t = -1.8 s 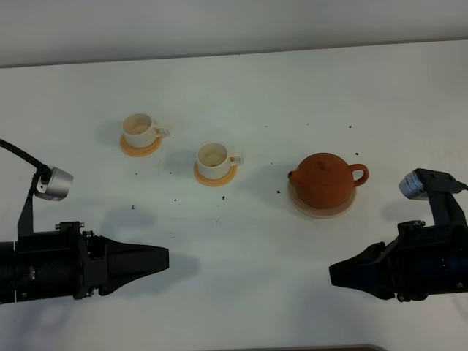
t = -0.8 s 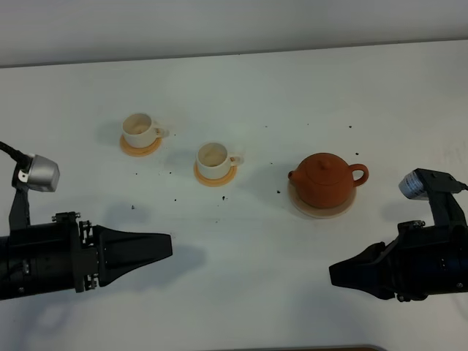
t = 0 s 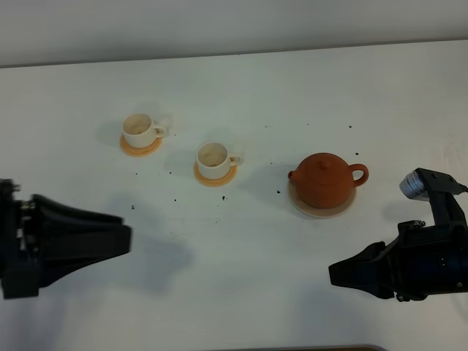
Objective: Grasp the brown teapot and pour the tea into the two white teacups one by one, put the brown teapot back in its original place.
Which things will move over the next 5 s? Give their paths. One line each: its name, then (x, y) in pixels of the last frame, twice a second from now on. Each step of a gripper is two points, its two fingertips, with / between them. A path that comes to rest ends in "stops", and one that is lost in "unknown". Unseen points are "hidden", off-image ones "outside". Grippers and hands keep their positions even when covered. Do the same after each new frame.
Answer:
right gripper: (330, 273)/(331, 277) (335, 264)/(336, 268) (334, 266)/(334, 271) (333, 268)/(333, 272) (332, 267)/(333, 272) (331, 267)/(332, 271) (330, 267)/(331, 272) (331, 247)/(332, 251) (321, 118)/(321, 123) (330, 103)/(330, 108) (337, 120)/(338, 126)

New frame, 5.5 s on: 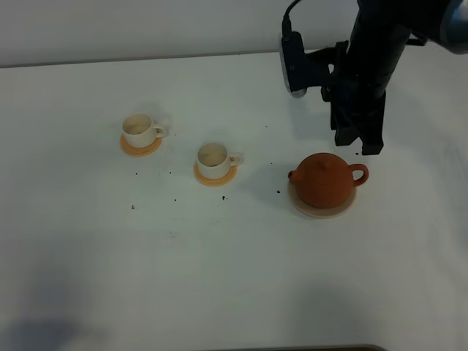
brown teapot: (325, 180) (325, 180) (325, 180) (325, 180) (325, 180) (325, 180) (324, 180) (323, 179) (315, 173) (289, 148) (264, 124)
right gripper: (344, 137)/(344, 143) (352, 160)/(352, 174) (348, 162)/(347, 178) (352, 164)/(352, 178) (355, 166)/(356, 178) (357, 168)/(358, 178) (357, 170)/(358, 177) (356, 171)/(357, 177) (348, 165)/(350, 171) (322, 143)/(323, 149) (295, 121)/(296, 127)

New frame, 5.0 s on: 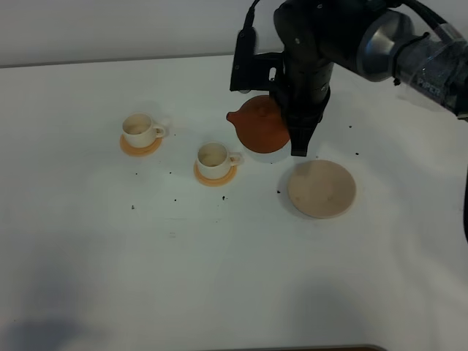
brown teapot: (264, 124) (262, 129) (259, 131) (257, 132) (253, 130) (247, 127) (242, 125) (238, 122) (235, 119) (234, 117) (233, 116)
right gripper: (295, 121)/(296, 127) (293, 122)/(293, 128) (289, 120)/(290, 126) (285, 117)/(286, 123) (280, 112)/(281, 118) (274, 106)/(274, 111) (268, 99)/(268, 105) (264, 95)/(264, 101) (260, 90)/(261, 96) (259, 88)/(260, 94) (258, 86)/(259, 91)

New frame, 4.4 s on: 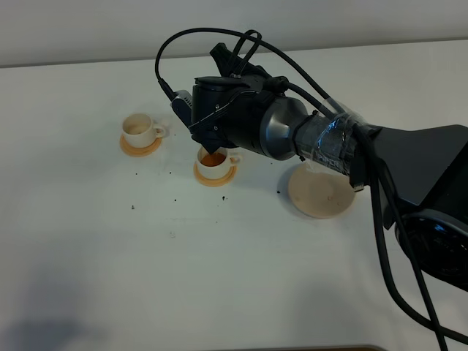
right gripper: (260, 88)/(260, 94) (258, 86)/(259, 92) (258, 84)/(259, 90) (257, 81)/(258, 87) (256, 79)/(257, 84) (256, 78)/(257, 83) (256, 79)/(256, 84) (255, 81)/(256, 87) (255, 87)/(256, 93) (266, 97)/(267, 102) (273, 105)/(273, 111)

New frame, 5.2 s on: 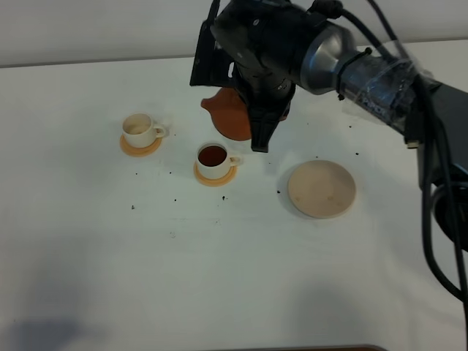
brown teapot: (239, 113) (245, 155) (252, 184) (222, 128) (202, 113) (182, 98) (169, 98) (164, 87) (156, 79) (156, 75) (156, 82)
right gripper: (273, 108)/(273, 114) (280, 160)/(278, 166) (284, 191)/(282, 197) (256, 132)/(254, 137) (234, 112)/(234, 118) (211, 93)/(213, 99) (196, 85)/(198, 91) (189, 69)/(192, 74) (181, 60)/(184, 65) (179, 55)/(183, 60) (178, 61)/(182, 65)

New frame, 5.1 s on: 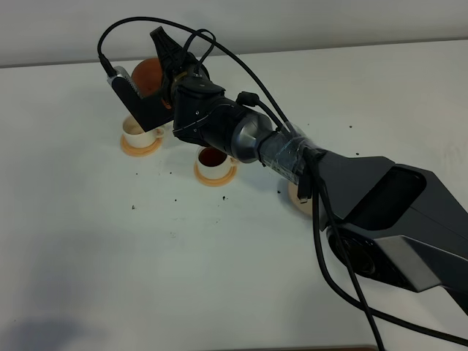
brown teapot: (156, 83) (159, 85) (158, 79) (152, 75) (151, 75) (151, 73) (150, 72) (148, 72) (145, 72) stops
right gripper: (178, 62)/(181, 67) (179, 62)/(183, 66) (176, 56)/(179, 60) (168, 51)/(173, 55) (166, 49)/(170, 53) (164, 47)/(169, 50) (162, 46)/(166, 49) (158, 45)/(163, 48) (154, 45)/(159, 47) (153, 44)/(158, 46) (151, 42)/(156, 44)

